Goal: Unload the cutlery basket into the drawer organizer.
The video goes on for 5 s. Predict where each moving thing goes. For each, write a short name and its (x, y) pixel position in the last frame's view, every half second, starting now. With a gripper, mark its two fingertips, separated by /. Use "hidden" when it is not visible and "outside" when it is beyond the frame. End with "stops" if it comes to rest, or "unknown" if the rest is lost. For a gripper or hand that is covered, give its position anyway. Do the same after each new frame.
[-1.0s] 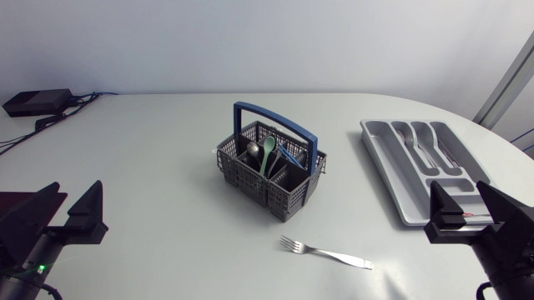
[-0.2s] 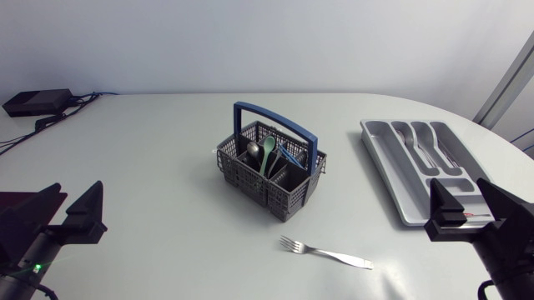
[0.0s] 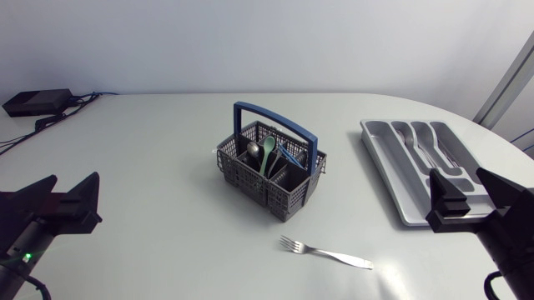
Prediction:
silver fork: (326, 253) (326, 253) (326, 253) (326, 253) (326, 253) (325, 252) (359, 222) (402, 185) (429, 161) (433, 155) (437, 149)
robot's left gripper: (56, 175)/(102, 173) (92, 178)/(133, 179) (132, 192)/(166, 207) (169, 176)/(196, 201) (197, 210)/(212, 249) (201, 214)/(215, 255) (202, 213)/(215, 255) (202, 212)/(216, 253) (204, 208)/(218, 249) (210, 205)/(224, 248) (212, 198)/(227, 242)
robot's right gripper: (427, 171)/(477, 171) (394, 158)/(439, 153) (354, 183)/(388, 174) (328, 247)/(342, 216) (326, 273)/(330, 242) (319, 259)/(320, 248) (327, 256)/(327, 255) (381, 191)/(382, 190) (428, 149)/(429, 149) (429, 137)/(430, 137) (427, 147)/(428, 147)

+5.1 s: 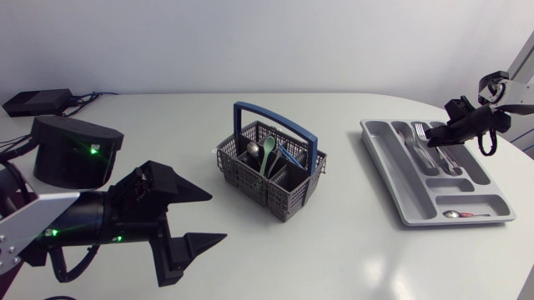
silver fork: (438, 148) (427, 148) (420, 148) hidden hidden hidden hidden hidden hidden hidden hidden
robot's left gripper: (212, 197)/(227, 240) (213, 192)/(229, 236) (212, 182)/(230, 225) (232, 163)/(254, 197) (266, 147)/(289, 167) (278, 141)/(292, 151) (286, 147)/(291, 150) (287, 133)/(288, 133) (275, 141)/(278, 143) (259, 129)/(277, 140) (270, 152)/(285, 166)
robot's right gripper: (428, 147)/(429, 147) (428, 150)/(433, 150) (427, 141)/(446, 139) (380, 157)/(401, 144) (370, 187)/(389, 173) (371, 192)/(390, 178) (371, 196)/(390, 182) (371, 195)/(390, 181) (370, 199)/(389, 185) (368, 200)/(387, 186) (367, 206)/(386, 191)

